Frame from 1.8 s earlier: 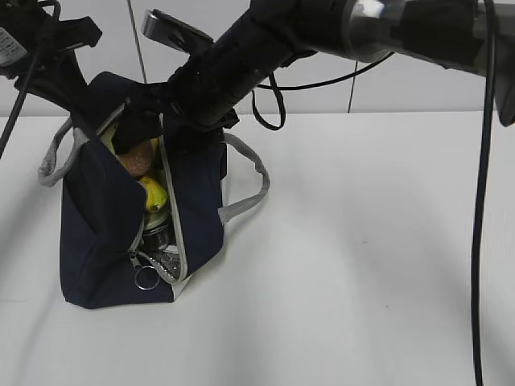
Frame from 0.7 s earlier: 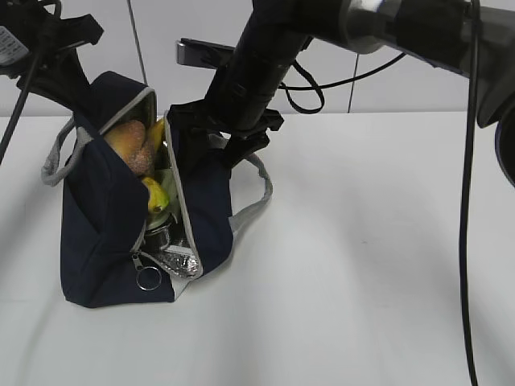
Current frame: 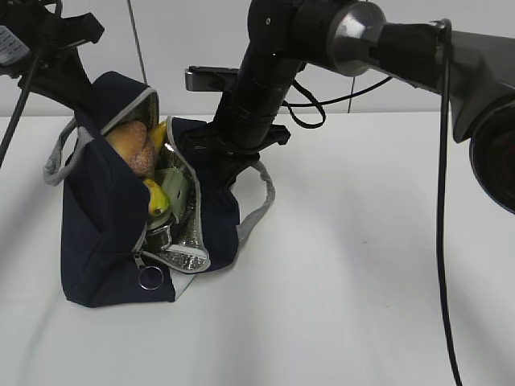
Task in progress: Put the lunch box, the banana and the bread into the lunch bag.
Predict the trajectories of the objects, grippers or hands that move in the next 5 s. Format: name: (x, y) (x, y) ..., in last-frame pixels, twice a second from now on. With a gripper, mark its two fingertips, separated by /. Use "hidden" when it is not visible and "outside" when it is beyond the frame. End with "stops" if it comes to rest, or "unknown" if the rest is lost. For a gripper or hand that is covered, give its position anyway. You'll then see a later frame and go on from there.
navy lunch bag with grey handles: (146, 196) (181, 173) (245, 149) (260, 165) (283, 180) (283, 186) (277, 187) stops
brown bread roll: (130, 149) (172, 158) hidden (255, 172) (272, 184) hidden hidden hidden hidden hidden hidden
yellow banana: (150, 173) hidden (240, 138) (251, 152) (263, 158) (265, 160) (269, 165) stops
lunch box with green lid: (163, 205) hidden hidden hidden (286, 215) (286, 211) (280, 208) stops
robot's left gripper: (96, 109)/(96, 109) (144, 113)/(144, 113) (215, 121)/(215, 121) (225, 98)/(225, 98) (241, 97)/(241, 97) (240, 114)/(240, 114) (214, 118)/(241, 120) (184, 72)/(226, 74) (139, 107)/(178, 115) (91, 133)/(128, 151) (96, 136)/(132, 155)
robot's right gripper: (219, 185)/(220, 185) (231, 106)/(232, 106) (286, 19)/(287, 19) (319, 72)/(320, 72) (345, 96)/(346, 96) (328, 115)/(329, 115) (311, 118)/(333, 113) (309, 67)/(345, 64) (328, 119)/(366, 108) (363, 254)/(393, 225) (337, 307)/(360, 267)

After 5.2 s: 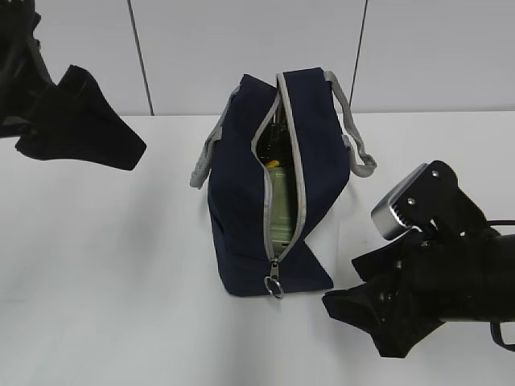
navy lunch bag with grey handles: (277, 185) (277, 185) (277, 185) (277, 185) (277, 185) (277, 185) (277, 185) (277, 185) (274, 182) (269, 176) (269, 173)
robot's left gripper: (96, 136)/(132, 155) (96, 136)/(132, 155) (97, 138)/(130, 155) (94, 144)/(127, 162) (93, 144)/(127, 162) (93, 144)/(126, 162) (93, 145)/(126, 164) (92, 147)/(125, 165) (93, 148)/(126, 166) (97, 138)/(130, 156) (98, 136)/(131, 153)
robot's right gripper: (328, 317)/(350, 279) (293, 349)/(311, 310) (281, 356)/(295, 317) (273, 332)/(283, 308) (268, 308)/(273, 294) (277, 299)/(278, 296) (283, 307)/(283, 307) (289, 286)/(289, 286) (285, 241)/(285, 241) (267, 173)/(267, 173) (274, 129)/(274, 129)

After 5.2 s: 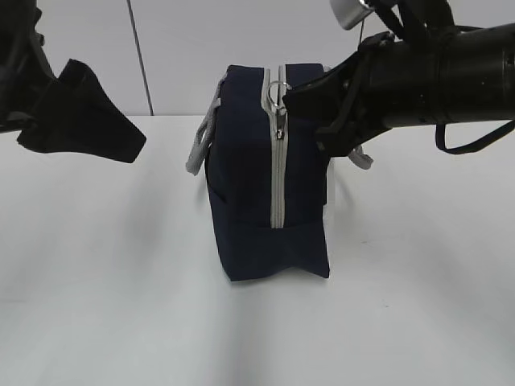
navy lunch bag with grey handles: (270, 170) (272, 163) (263, 176) (263, 179) (263, 179) (263, 179) (263, 179) (265, 181) (268, 186) (271, 192) (272, 196)
robot's left gripper: (100, 131)/(133, 148) (129, 142)/(163, 156) (168, 155)/(201, 168) (189, 196)/(215, 215) (191, 197)/(213, 222) (207, 182)/(231, 201) (223, 190)/(228, 192) (235, 198)/(235, 198) (240, 200)/(241, 200) (246, 211)/(246, 211) (248, 223)/(248, 223)
robot's right gripper: (284, 108)/(284, 108) (278, 74)/(278, 74) (255, 112)/(255, 112) (256, 117)/(256, 117) (255, 117)/(255, 117) (255, 117)/(255, 117) (255, 117)/(255, 117) (252, 88)/(252, 88) (268, 71)/(268, 71) (260, 73)/(260, 73) (253, 65)/(253, 65)

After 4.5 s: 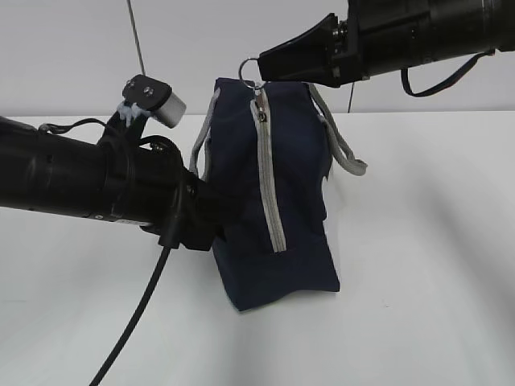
navy lunch bag with grey handles: (271, 191) (272, 195) (272, 199) (272, 206) (270, 215) (268, 224) (268, 228) stops
robot's left gripper: (246, 210)/(246, 210) (248, 223)/(248, 223) (249, 230)/(250, 231) (249, 247)/(249, 247) (247, 271)/(247, 272) (243, 289)/(244, 289) (245, 292)/(245, 292) (216, 196)/(235, 206) (178, 119)/(202, 99) (221, 139)/(239, 122) (231, 134)/(247, 117)
robot's right gripper: (260, 73)/(260, 73) (254, 66)/(254, 66) (257, 63)/(257, 63) (256, 61)/(256, 61) (253, 61)/(253, 61) (257, 60)/(257, 60) (258, 75)/(258, 75) (253, 59)/(253, 59) stops

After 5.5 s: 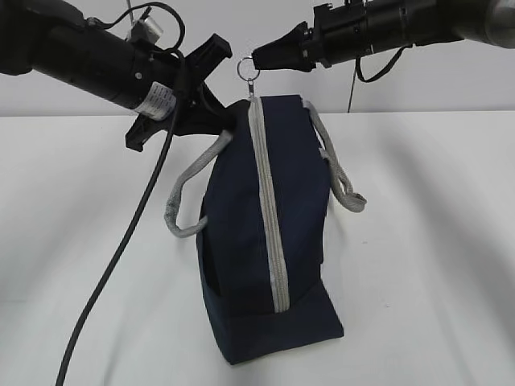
navy lunch bag with grey handles: (265, 228) (257, 211) (255, 207) (254, 207) (254, 207) (257, 207) (260, 207) (262, 207) (255, 206) stops
robot's left gripper: (237, 125)/(238, 125) (221, 100)/(221, 99) (205, 112)/(206, 111) (231, 132)/(231, 132) (246, 124)/(247, 123) (254, 134)/(255, 133) (248, 109)/(248, 109) (246, 110)/(246, 110) (225, 83)/(242, 80) (152, 54)/(186, 43) (69, 60)/(110, 57)
robot's right gripper: (255, 65)/(255, 65) (259, 75)/(259, 75) (260, 78)/(260, 78) (257, 73)/(257, 73) (255, 76)/(255, 76) (255, 85)/(255, 85) (271, 53)/(271, 53) (271, 63)/(271, 63) (288, 55)/(295, 59) (319, 64)/(336, 81) (343, 60)/(375, 69)

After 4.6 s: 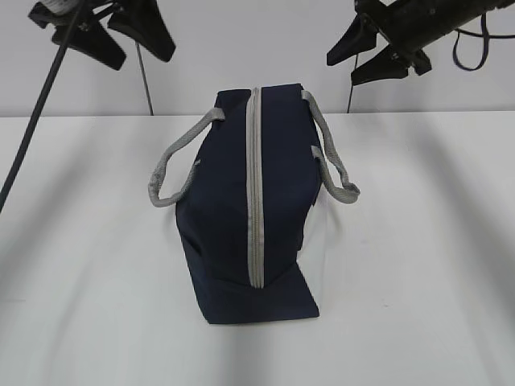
robot's left gripper: (127, 65)/(163, 58) (50, 59)/(93, 57) outside outside outside stops
robot's right gripper: (329, 66)/(350, 81) (356, 55)/(390, 64) (487, 62)/outside outside outside outside outside outside outside stops

